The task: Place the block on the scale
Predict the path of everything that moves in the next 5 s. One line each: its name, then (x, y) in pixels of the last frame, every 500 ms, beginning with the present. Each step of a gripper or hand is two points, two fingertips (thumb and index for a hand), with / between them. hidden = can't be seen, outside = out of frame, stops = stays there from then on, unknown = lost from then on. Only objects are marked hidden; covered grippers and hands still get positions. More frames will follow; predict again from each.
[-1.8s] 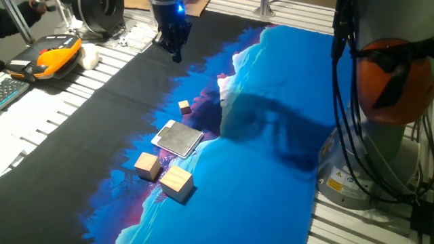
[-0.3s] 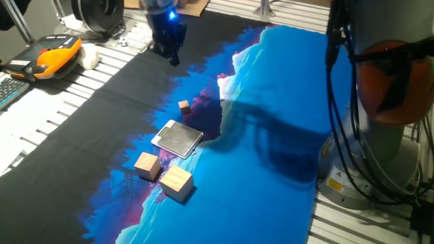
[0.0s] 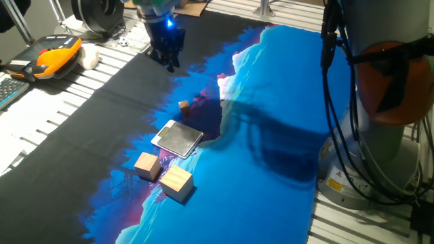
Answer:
gripper: (171, 72)/(176, 68) (170, 84)/(181, 76) (172, 98)/(182, 89) (174, 108)/(184, 99) stops

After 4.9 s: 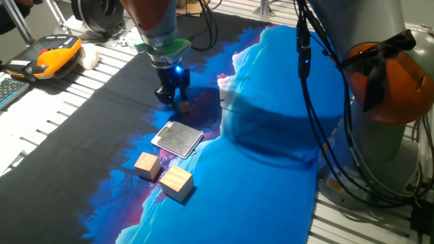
gripper: (175, 109)/(184, 101) (175, 110)/(184, 101) (175, 110)/(184, 101) (174, 109)/(184, 101) (173, 96)/(180, 90) (177, 97)/(179, 95) (175, 100)/(185, 92) (179, 105)/(189, 96) (178, 107)/(189, 99) (180, 109)/(188, 103) (176, 107)/(182, 102)

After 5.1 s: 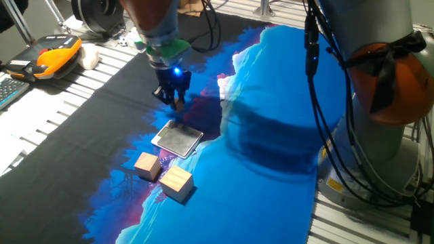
small wooden cube: (178, 105) (177, 113) (177, 120) (178, 126) (178, 119) (178, 109) (178, 103) (179, 102) (180, 106) (182, 118) (180, 124)
human hand: outside outside outside outside outside (133, 112)/(152, 112) (144, 115)/(163, 118) (141, 115)/(161, 118) outside outside outside
gripper: (175, 107)/(182, 102) (174, 113)/(181, 108) (173, 122)/(181, 118) (174, 129)/(182, 124) (173, 123)/(181, 119) (174, 113)/(182, 108) (175, 104)/(182, 100) (176, 102)/(184, 97) (176, 103)/(184, 99) (178, 118)/(186, 114) (176, 125)/(185, 121)

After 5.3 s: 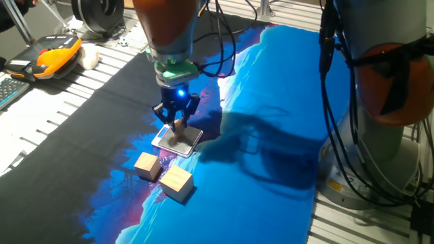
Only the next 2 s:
gripper: (174, 129)/(183, 126) (173, 132)/(183, 129) (168, 129)/(188, 122) (173, 107)/(186, 101) (181, 98)/(184, 96)

